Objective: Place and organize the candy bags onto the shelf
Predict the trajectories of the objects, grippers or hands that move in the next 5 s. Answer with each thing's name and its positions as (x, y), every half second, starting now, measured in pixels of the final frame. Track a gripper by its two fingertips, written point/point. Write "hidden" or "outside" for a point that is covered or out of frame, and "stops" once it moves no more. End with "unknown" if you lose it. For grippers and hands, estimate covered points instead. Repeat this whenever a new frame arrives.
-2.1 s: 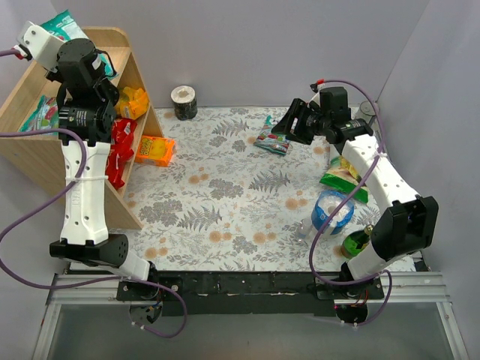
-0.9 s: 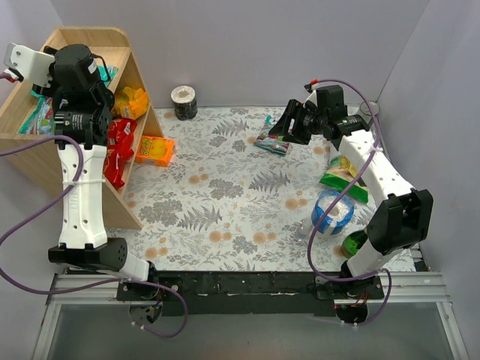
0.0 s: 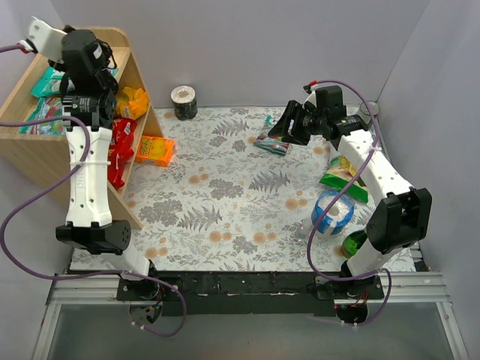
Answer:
teal Fox's fruit candy bag: (274, 135) (274, 135) (274, 135) (274, 135) (274, 135) (274, 135) (274, 135) (273, 134) (272, 134) (270, 124) (265, 121)
robot's left gripper: (82, 54)/(89, 42) (70, 84)/(74, 74) (71, 68)/(80, 51) (149, 50)/(169, 38) (211, 95)/(235, 91) (219, 138)/(243, 136) (220, 145)/(245, 143) (222, 146)/(246, 143) (221, 146)/(245, 143) (222, 147)/(246, 144) (230, 133)/(252, 132)
robot's right gripper: (269, 133)/(281, 139) (269, 134)/(281, 139) (268, 135)/(280, 141) (273, 130)/(288, 137) (282, 132)/(296, 140) (280, 131)/(294, 138) (285, 134)/(299, 141) (279, 137)/(289, 142) (283, 138)/(283, 138) (281, 127)/(281, 127) (275, 122)/(275, 122)

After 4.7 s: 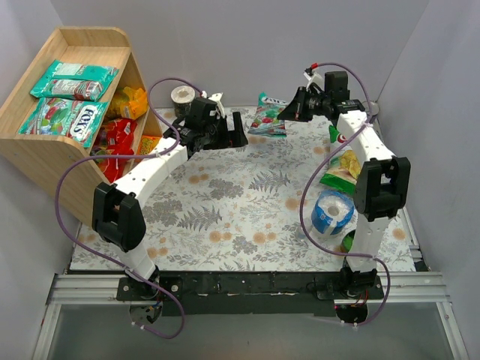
teal Fox's fruit candy bag: (269, 116) (263, 124) (264, 129) (264, 131) (256, 127) (215, 90) (152, 52) (102, 46) (96, 44) (90, 46) (83, 50)
robot's left gripper: (224, 145)/(248, 142) (230, 128)/(250, 127) (242, 132)/(253, 132) (249, 133)/(254, 134) (247, 127)/(248, 127) (223, 93)/(225, 93) (158, 55)/(159, 54) (94, 50)/(96, 48) (88, 52)/(89, 50) (87, 51)/(88, 49) (75, 57)/(81, 41)
robot's right gripper: (279, 117)/(279, 117) (274, 126)/(274, 126) (275, 128)/(275, 128) (276, 129)/(276, 129) (274, 122)/(278, 121) (285, 125)/(297, 126) (285, 127)/(297, 128) (285, 128)/(297, 129) (287, 132)/(298, 134) stops

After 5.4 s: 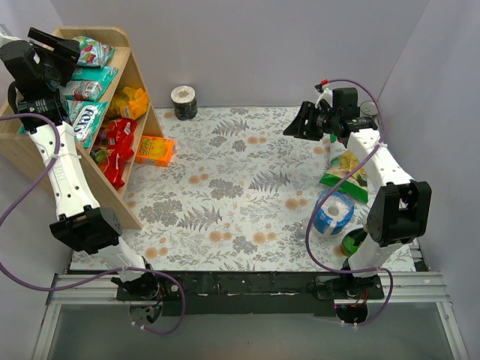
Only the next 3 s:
robot's left gripper: (68, 59)/(75, 42) (70, 56)/(72, 51) (67, 61)/(73, 46) (56, 59)/(65, 38) (150, 44)/(166, 35) (234, 103)/(257, 100) (219, 156)/(244, 151)
robot's right gripper: (284, 132)/(294, 135) (284, 133)/(294, 135) (285, 133)/(294, 135) (284, 137)/(294, 140) (287, 134)/(299, 136) (302, 137)/(317, 143) (322, 135)/(337, 143)

